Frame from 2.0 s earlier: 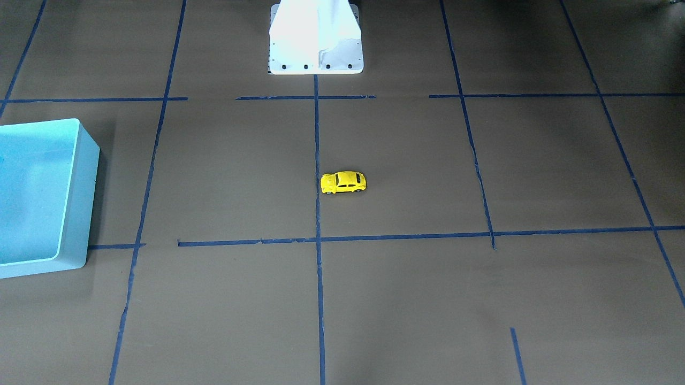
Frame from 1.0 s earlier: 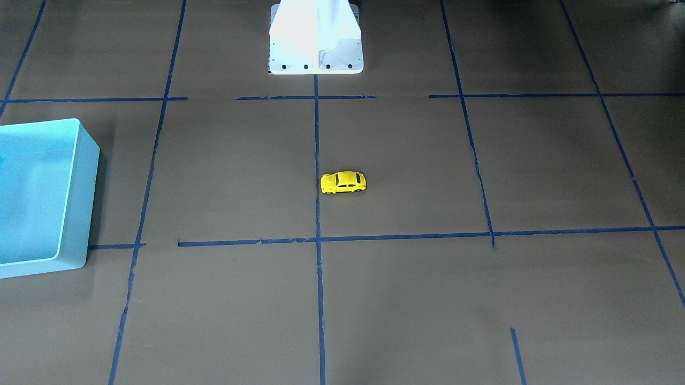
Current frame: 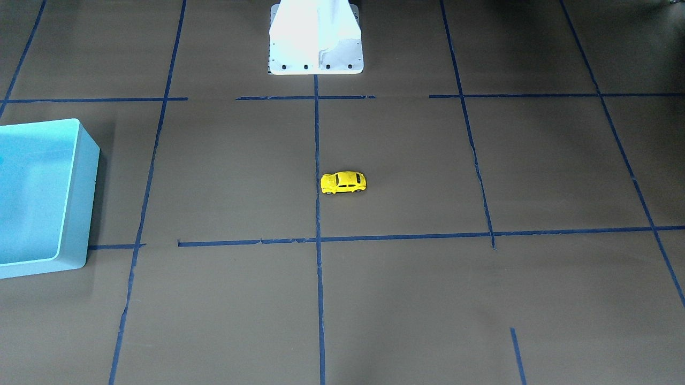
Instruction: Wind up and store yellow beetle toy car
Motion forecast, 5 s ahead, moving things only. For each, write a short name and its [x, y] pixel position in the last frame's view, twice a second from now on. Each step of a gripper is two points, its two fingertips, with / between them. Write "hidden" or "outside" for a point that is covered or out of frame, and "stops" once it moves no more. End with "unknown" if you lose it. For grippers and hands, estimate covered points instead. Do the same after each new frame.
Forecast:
robot's left gripper: outside outside/[639, 155] [539, 194]/[504, 163] [438, 180]/[416, 146] [387, 171]/[378, 135] [363, 171]/[361, 138] [347, 180]/[343, 149] [341, 189]/[337, 157] [336, 203]/[331, 171] stops

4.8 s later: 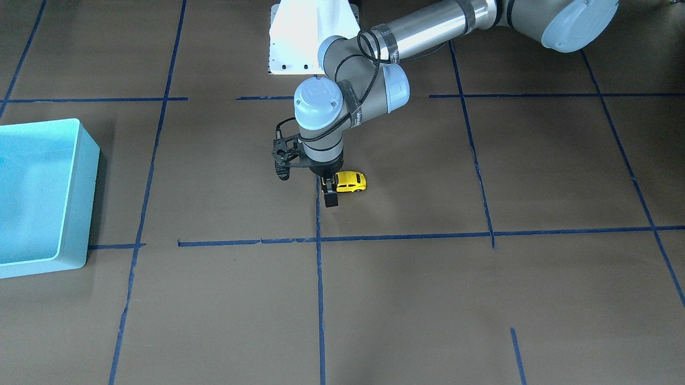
yellow beetle toy car: [344, 183] [344, 183] [344, 183] [344, 183] [339, 181] [327, 177] [315, 173] [310, 169] [310, 166] [310, 164] [322, 162]
robot's left gripper: [331, 202]/[327, 170] [333, 200]/[328, 170] [332, 200]/[327, 170] [329, 197]/[325, 173] [330, 195]/[327, 176] [327, 193]/[324, 175] [305, 186]/[304, 168] [288, 174]/[289, 156] [292, 172]/[292, 155] [295, 172]/[295, 154] [301, 171]/[302, 154]

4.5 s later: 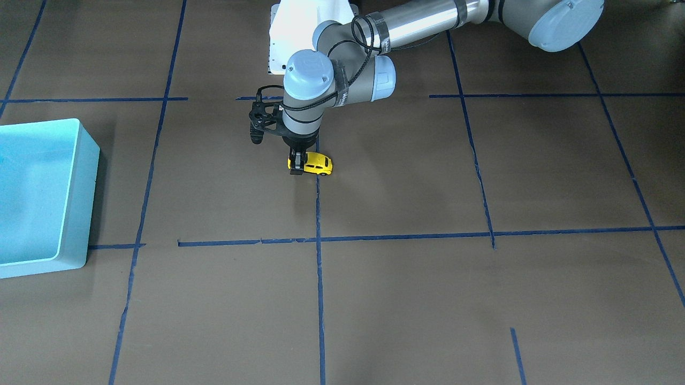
yellow beetle toy car: [310, 164] [322, 162] [334, 160] [342, 158] [345, 158] [348, 158] [258, 152] [122, 142] stops
robot's left gripper: [295, 172]/[295, 154] [301, 171]/[302, 154] [315, 168]/[316, 151] [329, 167]/[329, 150] [345, 169]/[345, 152] [362, 172]/[362, 150] [416, 181]/[412, 150] [485, 181]/[473, 149] [546, 177]/[524, 146] [637, 168]/[601, 143] outside/[671, 128]

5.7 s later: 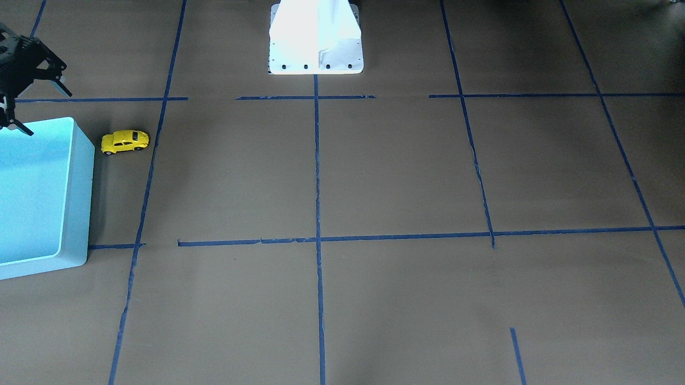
yellow beetle toy car: [125, 141] [125, 141] [125, 141] [125, 141] [125, 141] [126, 141] [126, 140] [127, 138] [128, 132] [97, 107] [56, 131]
robot's right gripper: [67, 96]/[32, 131] [103, 105]/[91, 141] [114, 100]/[109, 132] [111, 105]/[106, 136] [116, 118]/[113, 148] [118, 120]/[116, 149] [123, 119]/[121, 148] [128, 128]/[127, 145] [130, 122]/[129, 136] [102, 98]/[99, 114] [11, 107]/[2, 124]

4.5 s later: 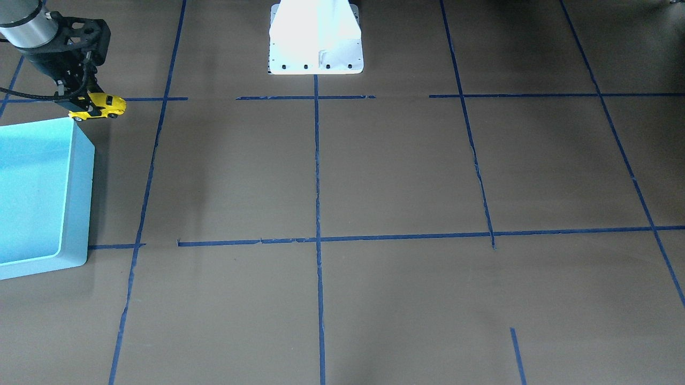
yellow beetle toy car: [97, 107] [56, 131] [14, 155] [8, 170] [21, 181] [33, 192] [37, 193] stops
robot's right gripper: [102, 98]/[99, 114] [11, 107]/[2, 124] outside [14, 167]/[8, 185] [28, 176]/[23, 193] [33, 182]/[29, 199] [35, 179]/[29, 203] [27, 165]/[14, 203] outside outside outside

